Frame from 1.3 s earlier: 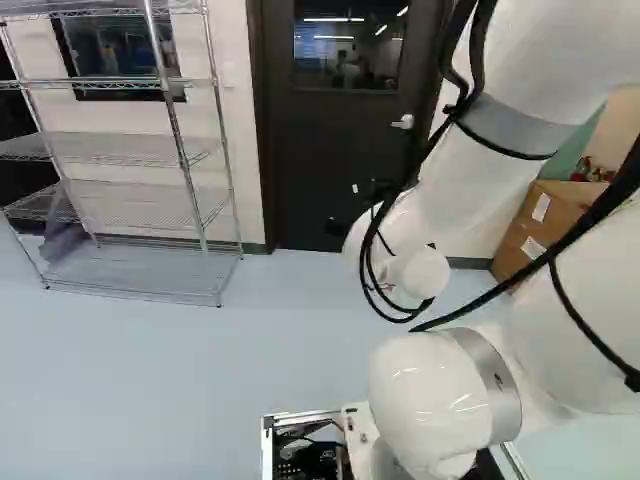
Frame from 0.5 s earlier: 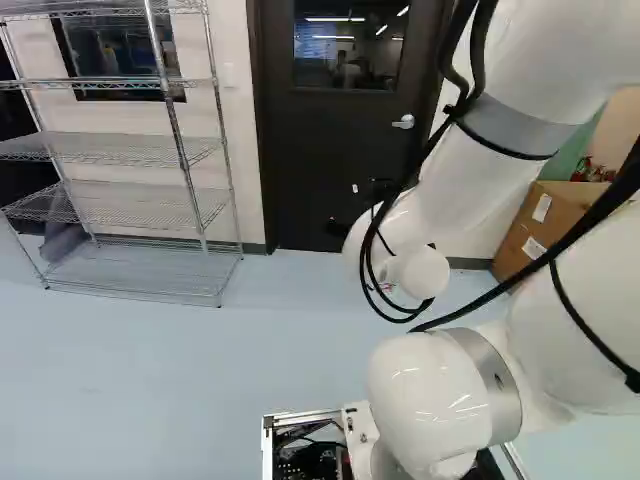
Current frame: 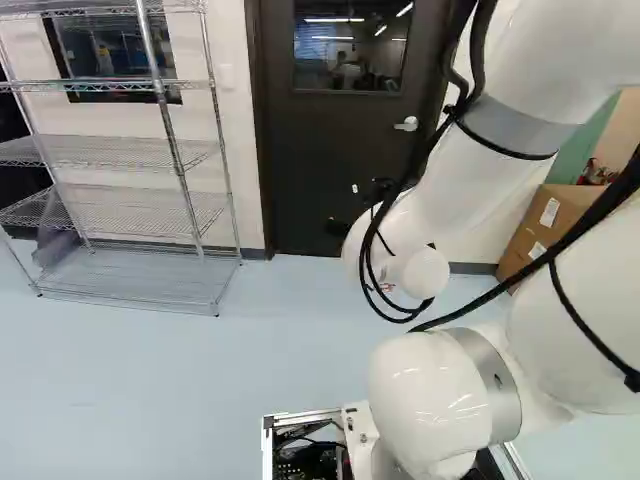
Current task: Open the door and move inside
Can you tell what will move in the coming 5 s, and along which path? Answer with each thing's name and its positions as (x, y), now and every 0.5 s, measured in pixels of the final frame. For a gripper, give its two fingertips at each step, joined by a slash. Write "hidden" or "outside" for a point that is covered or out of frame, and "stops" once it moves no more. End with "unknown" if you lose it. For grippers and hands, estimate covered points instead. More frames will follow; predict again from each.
dark door with window: (338, 122) (332, 126) (327, 131) (317, 135) (294, 142) (271, 149) (251, 157) (247, 166) stops
robot's right gripper: (331, 217)/(374, 215) (331, 217)/(374, 215) (331, 217)/(374, 215) (331, 217)/(374, 215) (331, 217)/(374, 215) (331, 217)/(374, 215) (331, 217)/(374, 215) (331, 217)/(374, 215) (331, 216)/(374, 214) (330, 206)/(372, 204) (329, 191)/(371, 190)

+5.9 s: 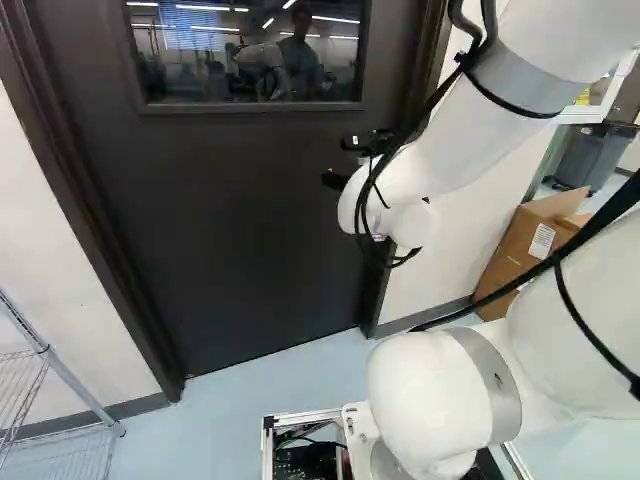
robot's right gripper: (329, 168)/(373, 168) (329, 154)/(373, 154) (328, 146)/(371, 146) (328, 146)/(370, 143) (323, 155)/(362, 149) (321, 166)/(359, 159) (322, 179)/(360, 172) (322, 189)/(358, 183) (321, 195)/(357, 189) (318, 193)/(353, 185) (316, 190)/(349, 182)

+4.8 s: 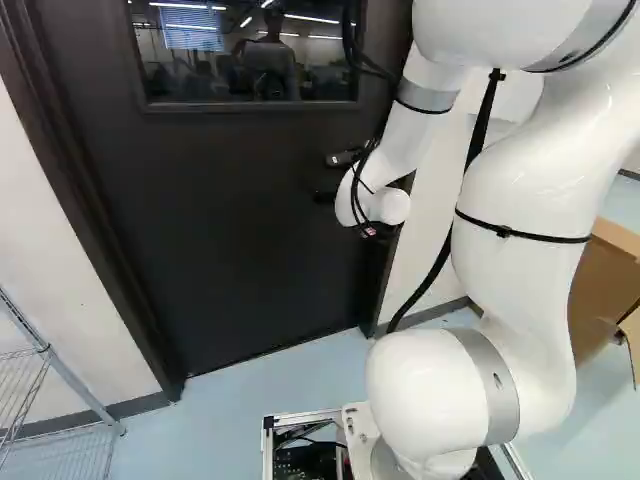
dark door with window: (244, 168) (243, 166) (241, 164) (238, 162) (235, 160) (231, 158) (227, 156) stops
robot's right gripper: (316, 191)/(351, 183) (315, 188)/(348, 180) (311, 185)/(343, 176) (307, 182)/(337, 173) (303, 180)/(331, 169) (299, 177)/(325, 165) (297, 174)/(322, 161) (298, 173)/(323, 161) (301, 175)/(329, 164) (304, 179)/(333, 169) (308, 182)/(338, 173)

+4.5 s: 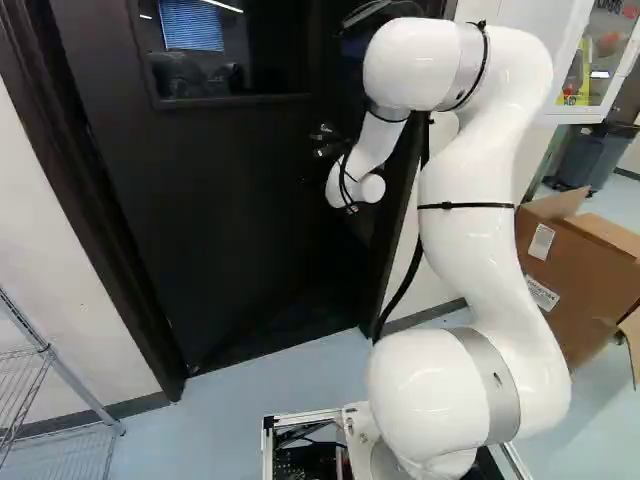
dark door with window: (223, 155) (223, 155) (223, 155) (223, 155) (223, 155) (223, 155) (223, 155) (222, 156) (217, 163) (186, 181) (188, 195)
robot's right gripper: (304, 179)/(333, 169) (308, 182)/(338, 173) (313, 187)/(345, 179) (320, 193)/(354, 187) (327, 200)/(364, 196) (333, 206)/(372, 203) stops

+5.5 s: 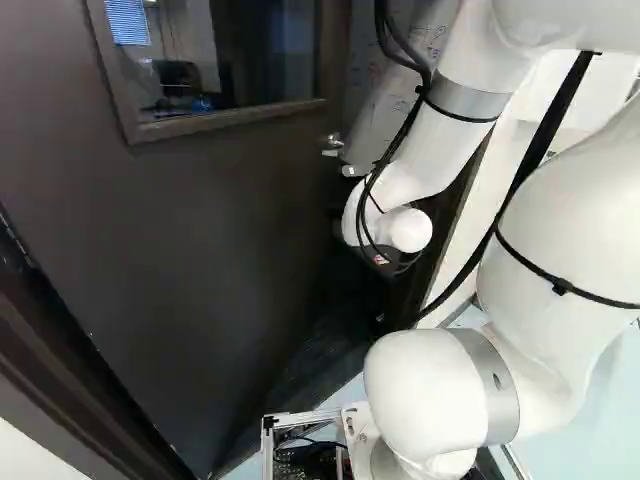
dark door with window: (202, 205) (218, 210) (218, 210) (216, 209) (213, 208) (211, 207) (203, 205) (195, 204) (188, 202) (180, 201) (171, 201)
robot's right gripper: (333, 206)/(373, 204) (333, 206)/(373, 204) (333, 206)/(372, 203) (325, 204)/(364, 201) (315, 202)/(353, 199) (302, 201)/(339, 197) (289, 201)/(326, 195) (277, 200)/(314, 194) (266, 199)/(302, 192) (254, 199)/(291, 191) (243, 200)/(280, 191)

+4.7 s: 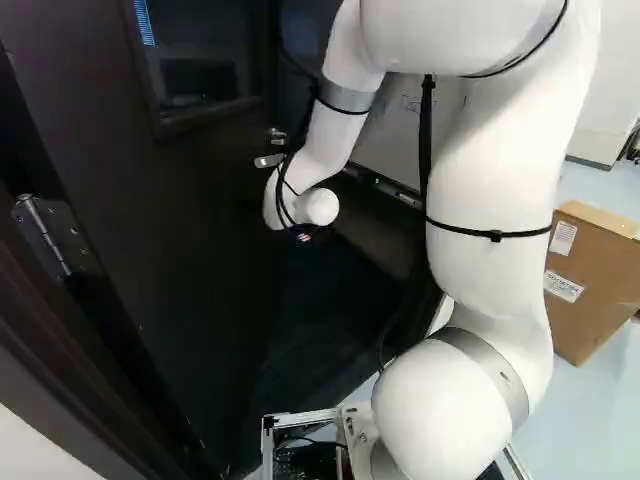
dark door with window: (176, 201) (167, 201) (158, 201) (150, 201) (143, 202) (136, 202) (128, 203) (120, 204) (108, 207) (96, 209) (91, 211)
robot's right gripper: (250, 199)/(287, 191) (238, 200)/(275, 191) (226, 200)/(263, 190) (215, 199)/(252, 188) (204, 199)/(241, 188) (192, 199)/(230, 188) (179, 202)/(218, 189) (166, 206)/(206, 192) (147, 216)/(188, 196) (144, 217)/(185, 197) (155, 216)/(196, 197)

